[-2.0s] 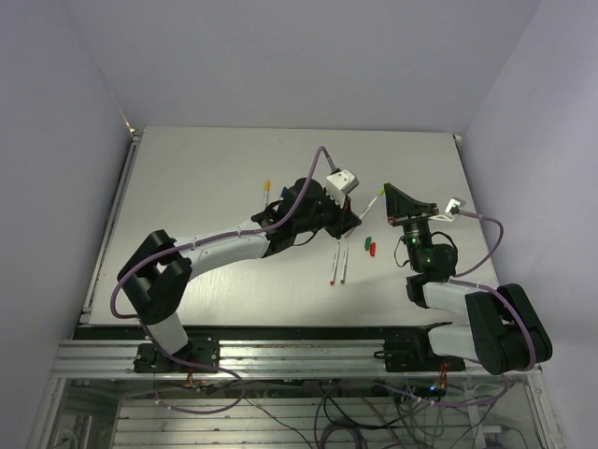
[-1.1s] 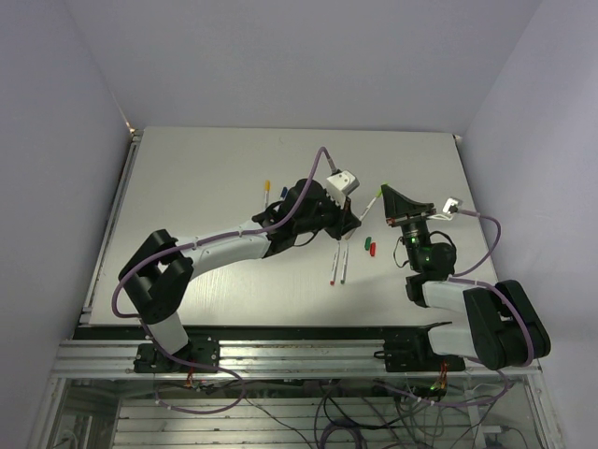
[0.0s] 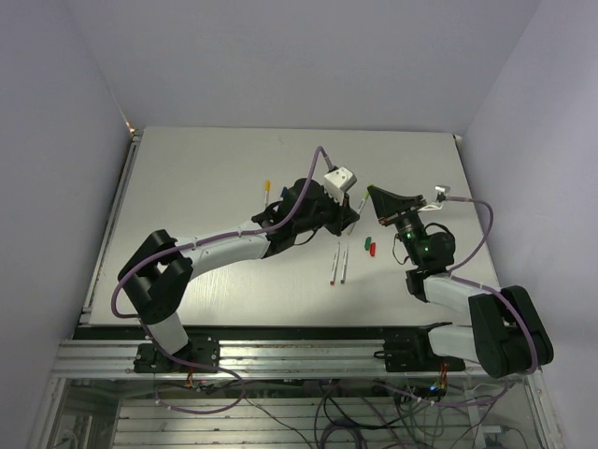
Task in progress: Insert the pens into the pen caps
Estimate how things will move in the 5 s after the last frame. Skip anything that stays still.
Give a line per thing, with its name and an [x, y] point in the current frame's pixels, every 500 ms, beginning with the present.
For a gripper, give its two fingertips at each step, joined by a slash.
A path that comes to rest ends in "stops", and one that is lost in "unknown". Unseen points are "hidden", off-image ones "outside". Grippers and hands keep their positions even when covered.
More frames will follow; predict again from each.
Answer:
white pen with lime end: [357, 215] [353, 212] [348, 211] [343, 207] [340, 198] hidden hidden hidden hidden [299, 207] [299, 207]
lime green pen cap: [368, 192] [364, 187] [355, 187] [352, 183] [352, 177] hidden hidden hidden hidden hidden [305, 190]
robot's left gripper: [359, 214]/[359, 215] [353, 207]/[354, 208] [348, 207]/[349, 207] [342, 206]/[343, 206] [336, 196]/[337, 197] [307, 198]/[308, 198] [301, 208]/[302, 208] [298, 203]/[302, 205] [293, 198]/[304, 201] [297, 182]/[310, 185] [314, 233]/[326, 240]
robot's right gripper: [371, 187]/[371, 187] [367, 183]/[367, 183] [356, 184]/[356, 184] [352, 183]/[352, 183] [358, 175]/[369, 174] [378, 186]/[391, 189] [378, 196]/[390, 199] [376, 200]/[388, 203] [375, 201]/[388, 205] [385, 201]/[398, 207] [389, 211]/[404, 217]

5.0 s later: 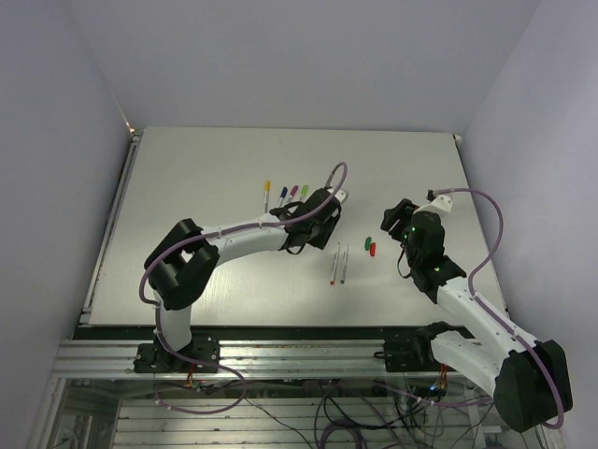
white pen with red end: [335, 264] [335, 264] [335, 264] [335, 264] [329, 261] [322, 259] [316, 255] [317, 247] [322, 234] stops
robot's left gripper: [314, 231]/[326, 238] [323, 250]/[338, 260] [324, 255]/[338, 266] [328, 258]/[341, 269] [317, 254]/[329, 264] [315, 257]/[320, 260] [315, 254]/[317, 256] [317, 244]/[319, 245] [322, 234]/[325, 236] stops
robot's right gripper: [388, 210]/[403, 217] [389, 212]/[403, 218] [389, 213]/[402, 219] [386, 212]/[399, 218] [385, 212]/[398, 218] [385, 215]/[398, 221] [386, 221]/[398, 226] [381, 243]/[388, 245] [376, 243]/[382, 245] stops

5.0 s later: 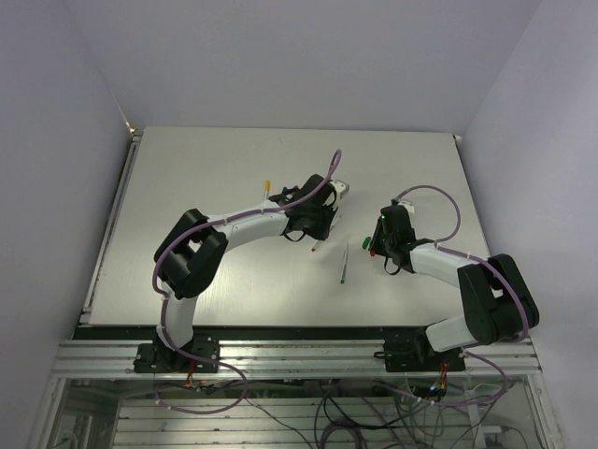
white pen with red end: [326, 234] [327, 234] [329, 235] [330, 236] [336, 235] [344, 233] [352, 231] stops
red pen cap: [373, 250] [374, 252] [376, 254] [377, 255] hidden hidden [383, 200] [380, 203] [379, 203] [377, 204] [374, 206]
robot's left gripper: [327, 234]/[329, 235] [328, 235]/[330, 236] [329, 235]/[331, 237] [330, 236]/[332, 237] [334, 238]/[335, 239] [351, 237]/[353, 239] [349, 234]/[351, 236] stops
robot's right gripper: [372, 243]/[377, 244] [375, 247]/[379, 248] [376, 249]/[378, 249] [378, 250]/[379, 250] [385, 217]/[387, 218] [384, 200]/[385, 201] [386, 196]/[387, 196] [385, 198]/[386, 198] [383, 198]/[384, 198] [380, 199]/[381, 199] [377, 201]/[378, 201]

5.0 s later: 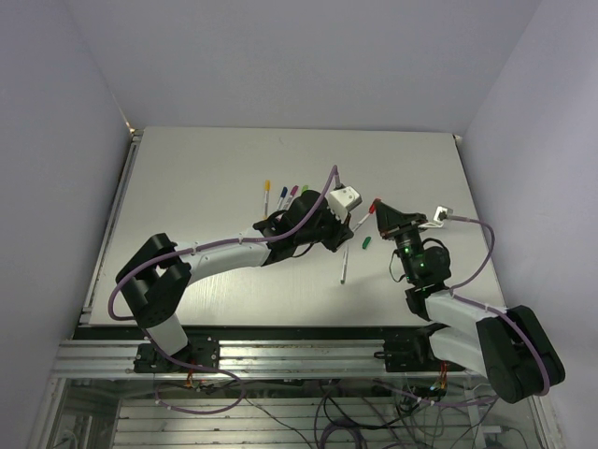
white pen with red end: [354, 229] [352, 229] [347, 222] [347, 225] [348, 233] [351, 234] [359, 222] [359, 213] [352, 209] [346, 205] [325, 210]
red pen cap: [375, 206] [367, 206] [354, 198] hidden hidden [346, 211] [359, 197] [364, 188] [359, 186] [353, 183] hidden
robot's left gripper: [351, 232]/[353, 234] [351, 231]/[353, 233] [347, 220]/[349, 221] [345, 213]/[347, 214] [349, 165]/[349, 165] [339, 179]/[346, 184] [353, 199]/[361, 209] [357, 206]/[366, 217] [359, 210]/[361, 212] [353, 210]/[354, 210] [326, 206]/[327, 207]
robot's right gripper: [378, 201]/[379, 201] [368, 201]/[369, 201] [355, 194]/[356, 194] [350, 189]/[351, 189] [335, 215]/[336, 215] [350, 200]/[351, 200] [367, 188]/[368, 188] [369, 184]/[370, 183] [365, 185]/[366, 185] [358, 190]/[363, 190] [372, 186]/[379, 186]

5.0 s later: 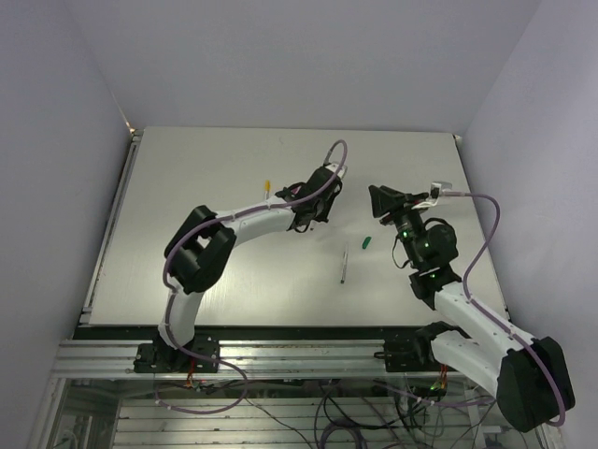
white pen with red end: [322, 211] [311, 206] stops
white pen with dark green end: [345, 263] [345, 263] [345, 263] [345, 263] [345, 263] [345, 263] [345, 263] [345, 263] [345, 263] [335, 261] [327, 261]
robot's left gripper: [322, 208]/[323, 208] [308, 200]/[309, 200] [312, 201]/[315, 202] [309, 204]/[318, 207] [310, 192]/[321, 196] [338, 224]/[348, 231] [340, 241]/[358, 256] [339, 258]/[356, 274] [335, 253]/[349, 266] [329, 253]/[338, 260] [326, 261]/[328, 263]
robot's right gripper: [373, 185]/[381, 185] [376, 195]/[385, 196] [374, 198]/[383, 199] [372, 201]/[380, 202] [375, 198]/[391, 202] [384, 200]/[404, 209] [401, 201]/[422, 214] [407, 205]/[426, 218] stops

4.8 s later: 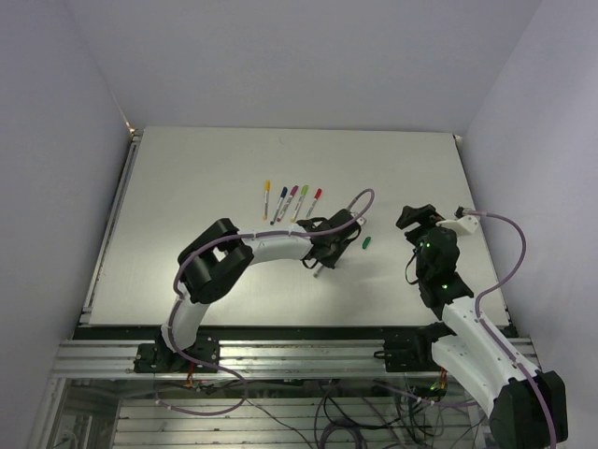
white pen with dark green end: [327, 260] [326, 262] [323, 260] [319, 257] [319, 244] [322, 236] [323, 235] [323, 235] [329, 234] [337, 233] [343, 230]
dark green pen cap: [366, 242] [366, 242] [366, 242] [366, 242] [366, 242] [366, 242] [366, 242] [366, 243] [368, 226] [369, 206] [366, 198]
robot's left gripper: [327, 259]/[330, 262] [322, 260]/[328, 265] [321, 264]/[323, 266] [320, 259]/[320, 259] [318, 244]/[319, 244] [321, 234]/[322, 235] [324, 233]/[324, 233] [323, 232]/[324, 233] [326, 233]/[327, 233] [337, 233]/[337, 234] [341, 231]/[342, 231]
robot's right gripper: [408, 207]/[425, 220] [407, 210]/[423, 223] [406, 210]/[422, 223] [401, 226]/[408, 231] [381, 231]/[387, 234] [365, 232]/[374, 236] [365, 234]/[374, 237] [366, 237]/[366, 237] [372, 229]/[372, 229] [375, 197]/[375, 197] [371, 191]/[371, 191]

